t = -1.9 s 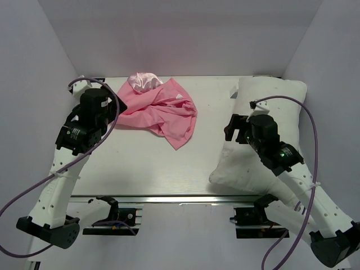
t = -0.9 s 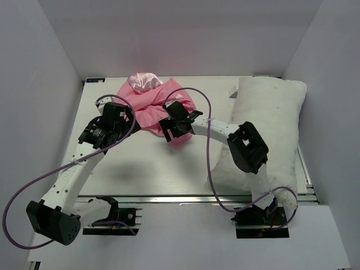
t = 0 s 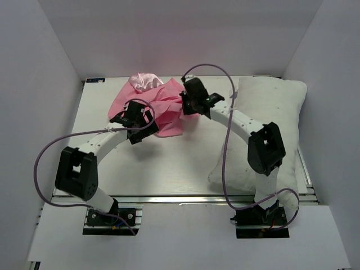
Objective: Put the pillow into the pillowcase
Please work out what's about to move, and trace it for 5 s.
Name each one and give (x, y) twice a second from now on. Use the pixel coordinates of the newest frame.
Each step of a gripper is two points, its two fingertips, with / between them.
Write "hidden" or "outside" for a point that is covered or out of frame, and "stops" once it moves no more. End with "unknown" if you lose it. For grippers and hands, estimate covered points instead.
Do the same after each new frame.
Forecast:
pink pillowcase: (153, 105) (155, 104) (175, 93) (188, 88) (171, 84) (154, 86) (144, 104) (144, 113) (144, 114) (145, 120) (147, 136)
robot's left gripper: (142, 140)/(157, 132) (151, 136)/(161, 129) (137, 115)/(137, 115) (64, 76)/(64, 76) (62, 50)/(62, 50) (34, 41)/(34, 41) (66, 133)/(78, 117) (79, 116)/(93, 100) (118, 131)/(132, 122) (116, 157)/(130, 146) (106, 168)/(120, 155)
robot's right gripper: (184, 111)/(184, 111) (185, 107)/(185, 107) (222, 76)/(222, 76) (291, 41)/(291, 41) (246, 37)/(246, 37) (245, 40)/(245, 40) (214, 134)/(229, 134) (199, 113)/(216, 110) (184, 127)/(199, 126) (181, 147)/(196, 144) (177, 196)/(189, 185)

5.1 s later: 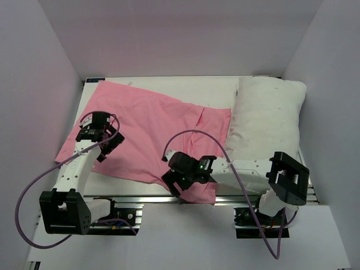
pink pillowcase: (147, 142) (147, 142) (147, 142) (147, 142) (146, 141) (142, 137) stops
white pillow: (263, 138) (263, 138) (263, 138) (262, 136) (249, 120) (238, 113) (238, 111) (239, 106) (244, 96) (245, 98) (244, 100)
robot's left gripper: (106, 157)/(119, 143) (139, 134)/(157, 129) (206, 155)/(217, 164) (221, 172)/(221, 172) (197, 116)/(197, 116) (172, 101)/(188, 104) (143, 120)/(162, 118) (156, 130)/(173, 130) (175, 128)/(190, 130) (176, 126)/(186, 128) (178, 128)/(180, 128)
robot's right gripper: (171, 192)/(184, 180) (207, 137)/(226, 134) (261, 151)/(279, 161) (247, 137)/(263, 147) (248, 119)/(265, 122) (226, 105)/(241, 96) (200, 126)/(212, 117) (220, 104)/(220, 104) (244, 88)/(245, 88) (245, 90)/(245, 90) (242, 92)/(243, 92)

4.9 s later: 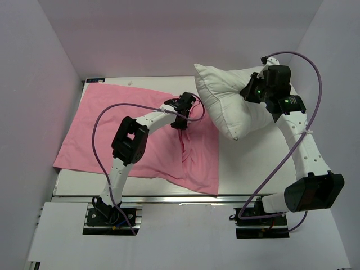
pink pillowcase: (142, 137) (142, 136) (142, 135) (142, 135) (142, 133) (142, 131) (141, 131) (141, 131) (140, 130) (139, 128) (135, 122)
white pillow: (244, 100) (244, 102) (246, 115) (239, 118) (240, 108) (236, 104) (232, 109) (231, 108) (230, 107) (228, 104) (223, 103)
robot's left gripper: (177, 128)/(181, 129) (179, 121)/(179, 121) (172, 110)/(172, 110) (172, 111)/(172, 111) (173, 114)/(173, 114) (175, 109)/(175, 109) (168, 112)/(168, 112) (166, 112)/(166, 112) (166, 112)/(166, 112) (166, 106)/(166, 106) (164, 103)/(164, 103)
robot's right gripper: (243, 92)/(243, 92) (242, 96)/(242, 96) (239, 123)/(239, 123) (218, 122)/(219, 122) (209, 106)/(210, 106) (202, 94)/(203, 94) (181, 109)/(197, 107) (187, 130)/(202, 122) (186, 142)/(186, 142) (178, 117)/(178, 117) (166, 121)/(166, 121)

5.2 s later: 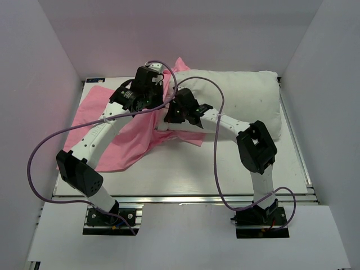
pink pillowcase: (134, 120) (134, 120) (134, 123) (137, 130) (136, 130) (136, 130) (135, 130) (132, 132) (129, 136) (128, 138) (128, 140)
white pillow: (222, 103) (221, 101) (217, 102) (215, 101) (215, 101) (215, 102) (214, 104) (212, 109) (210, 115) (207, 115) (205, 114)
robot's left gripper: (163, 104)/(163, 104) (160, 106)/(160, 106) (160, 95)/(160, 95) (146, 107)/(163, 106) (138, 81)/(157, 78) (150, 92)/(160, 90) (153, 89)/(153, 89) (154, 75)/(154, 75) (170, 85)/(170, 85) (175, 92)/(175, 92) (156, 105)/(175, 104)
robot's right gripper: (166, 119)/(166, 119) (169, 108)/(169, 108) (164, 131)/(164, 131) (170, 116)/(182, 115) (177, 82)/(191, 76) (173, 90)/(180, 85) (183, 94)/(183, 94) (169, 105)/(169, 105) (169, 107)/(169, 107) (160, 110)/(160, 110) (174, 108)/(188, 102)

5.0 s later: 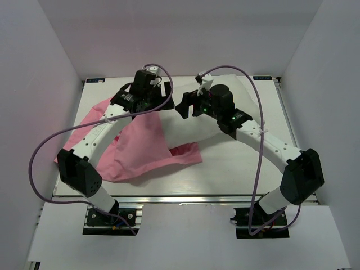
pink pillowcase: (128, 141) (129, 137) (131, 126) (133, 120) (133, 119) (133, 119) (133, 119) (133, 124) (132, 132) (131, 138) (131, 138)
white pillow: (205, 114) (205, 113) (210, 114) (213, 114) (211, 113) (212, 114) (212, 116) (209, 119) (206, 124) (206, 127) (206, 128)
robot's left gripper: (155, 107)/(173, 105) (133, 121)/(151, 115) (155, 101)/(170, 100) (148, 101)/(165, 99) (143, 140)/(159, 135) (156, 148)/(172, 143) (171, 143)/(171, 143) (192, 132)/(192, 132) (190, 153)/(195, 153) (173, 137)/(192, 138) (149, 92)/(168, 91)
robot's right gripper: (176, 107)/(190, 101) (201, 101)/(217, 98) (209, 113)/(224, 112) (197, 127)/(212, 116) (189, 137)/(196, 121) (189, 124)/(189, 124) (188, 122)/(188, 122) (187, 110)/(187, 110) (180, 136)/(181, 135) (182, 136)/(198, 130) (200, 108)/(216, 100)

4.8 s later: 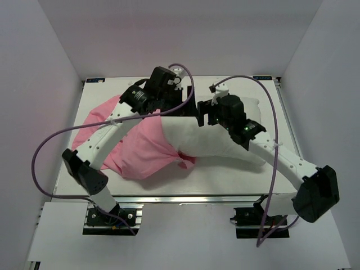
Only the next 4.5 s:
pink pillowcase: (131, 138) (131, 138) (131, 138) (130, 139) (129, 139) (129, 137) (146, 114) (144, 114) stops
white pillow: (206, 128) (206, 128) (206, 128) (206, 129) (206, 130) (212, 135) (203, 153) (198, 160) stops
robot's left gripper: (176, 113)/(195, 112) (132, 87)/(150, 86) (147, 89)/(163, 92) (154, 98)/(164, 102) (155, 102)/(155, 102) (168, 91)/(168, 91) (185, 89)/(185, 89) (184, 107)/(184, 107) (179, 102)/(179, 102) (175, 98)/(175, 98)
robot's right gripper: (196, 115)/(212, 109) (196, 89)/(209, 79) (187, 101)/(196, 90) (189, 105)/(195, 95) (189, 112)/(192, 103) (194, 112)/(194, 112) (187, 119)/(187, 119) (192, 126)/(203, 118) (187, 119)/(200, 112) (180, 122)/(180, 122)

